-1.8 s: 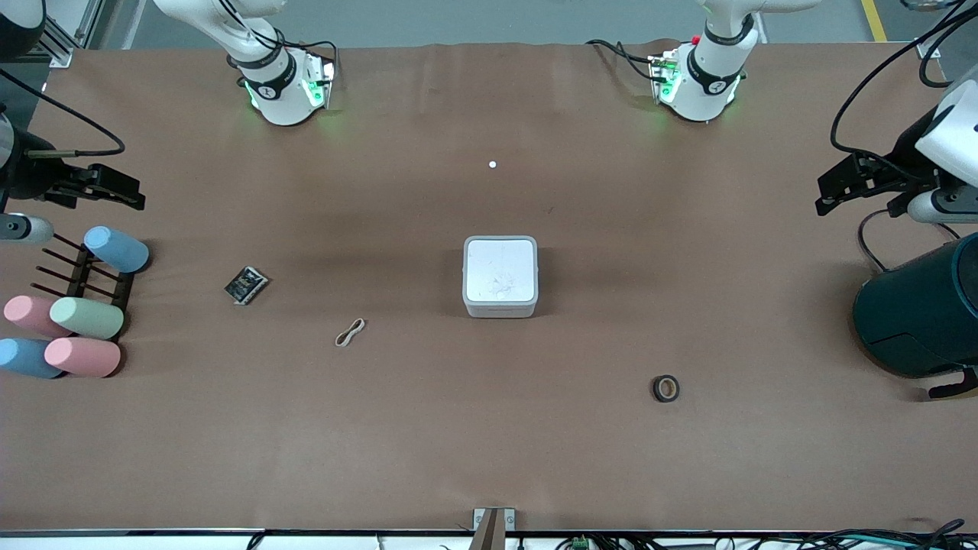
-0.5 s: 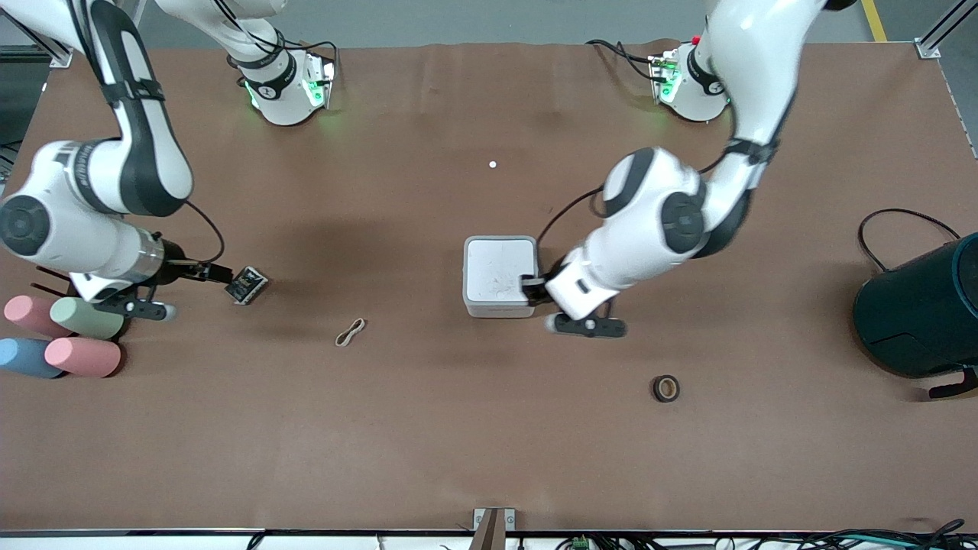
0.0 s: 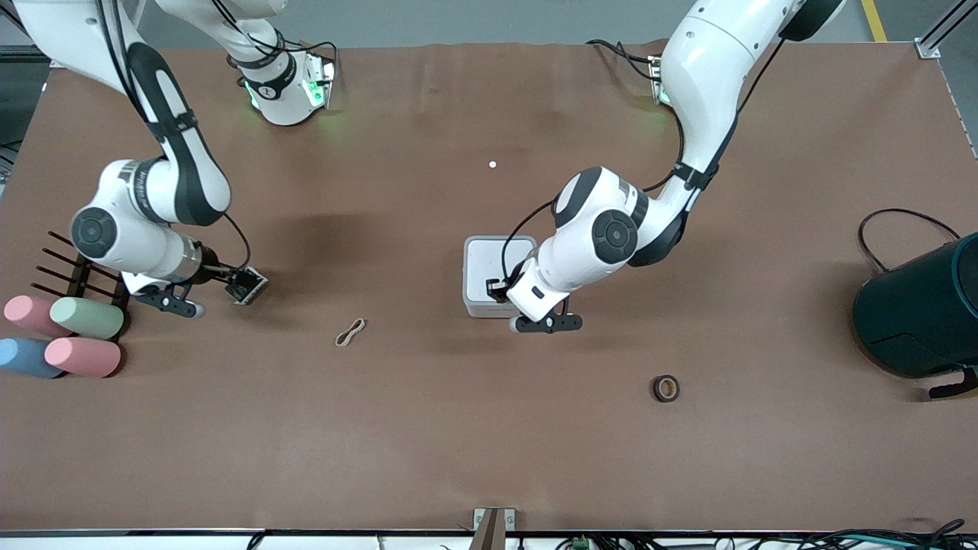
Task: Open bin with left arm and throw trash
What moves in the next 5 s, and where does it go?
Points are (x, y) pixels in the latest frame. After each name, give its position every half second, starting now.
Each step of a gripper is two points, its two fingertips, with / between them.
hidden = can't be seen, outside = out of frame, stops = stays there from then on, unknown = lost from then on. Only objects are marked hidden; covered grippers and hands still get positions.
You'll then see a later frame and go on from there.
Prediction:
small black packet: (246, 286) (246, 286) (254, 287) (262, 288) (284, 288) (405, 283) (451, 283) (487, 283) stops
robot's left gripper: (497, 298)/(497, 298) (497, 297)/(498, 297) (580, 310)/(581, 310) (665, 343)/(696, 349) (661, 364)/(703, 377) (651, 372)/(691, 384) (651, 376)/(684, 387) (657, 383)/(676, 389) (641, 367)/(661, 372) (570, 316)/(590, 317) (519, 282)/(539, 282)
robot's right gripper: (216, 271)/(252, 283) (232, 278)/(264, 293) (235, 277)/(267, 292) (248, 281)/(263, 290) (275, 283)/(286, 293) (415, 281)/(423, 291) (483, 285)/(488, 297) (490, 274)/(496, 291) (479, 260)/(491, 299) (438, 268)/(449, 311) (332, 287)/(354, 324)

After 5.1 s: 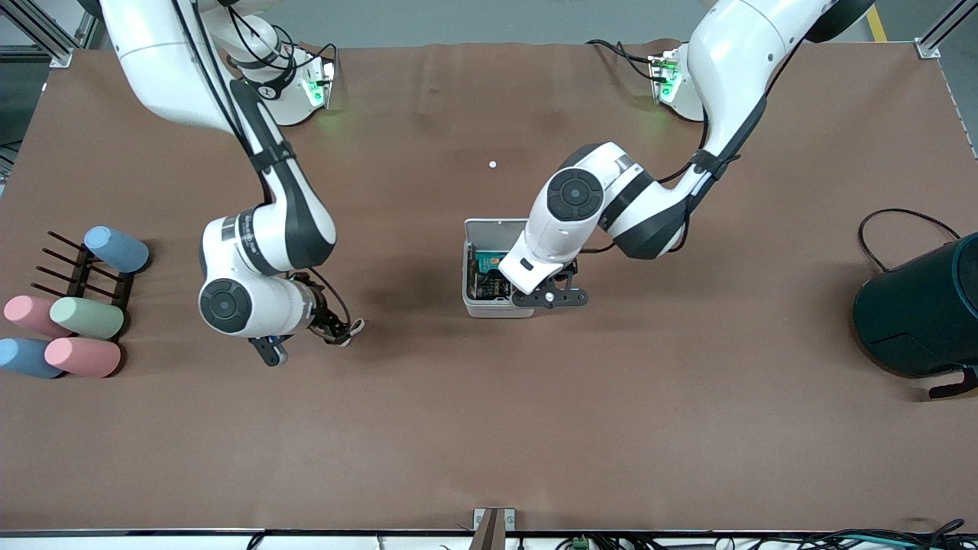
beige rubber band: (350, 332) (350, 332) (350, 331) (349, 329) (363, 319) (424, 295) (489, 274) (497, 276) stops
robot's left gripper: (519, 282)/(538, 282) (512, 281)/(541, 280) (532, 297)/(577, 292) (642, 313)/(693, 304) (783, 249)/(845, 244) (820, 197)/(883, 194) stops
robot's right gripper: (321, 292)/(345, 327) (328, 305)/(353, 334) (339, 314)/(357, 334) (360, 319)/(362, 321) (356, 310)/(358, 312) (441, 279)/(443, 281) (491, 261)/(494, 262) (501, 264)/(504, 266) (502, 263)/(508, 265) (499, 261)/(512, 266) (495, 263)/(515, 271)

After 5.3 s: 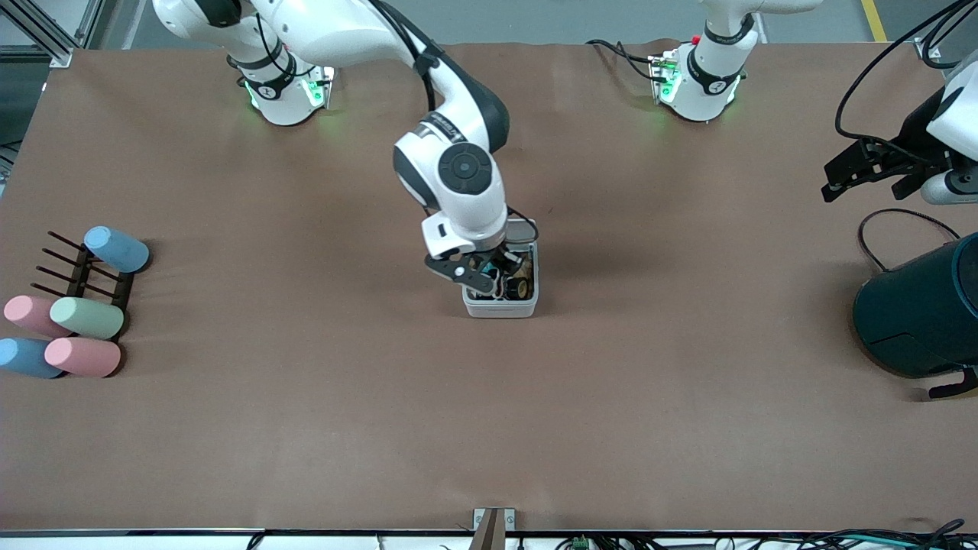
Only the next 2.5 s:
robot's right gripper: (481, 261)/(503, 271) (369, 266)/(394, 278) (201, 236)/(230, 242) (123, 195)/(171, 197) (98, 190)/(156, 193) (86, 192)/(145, 196)

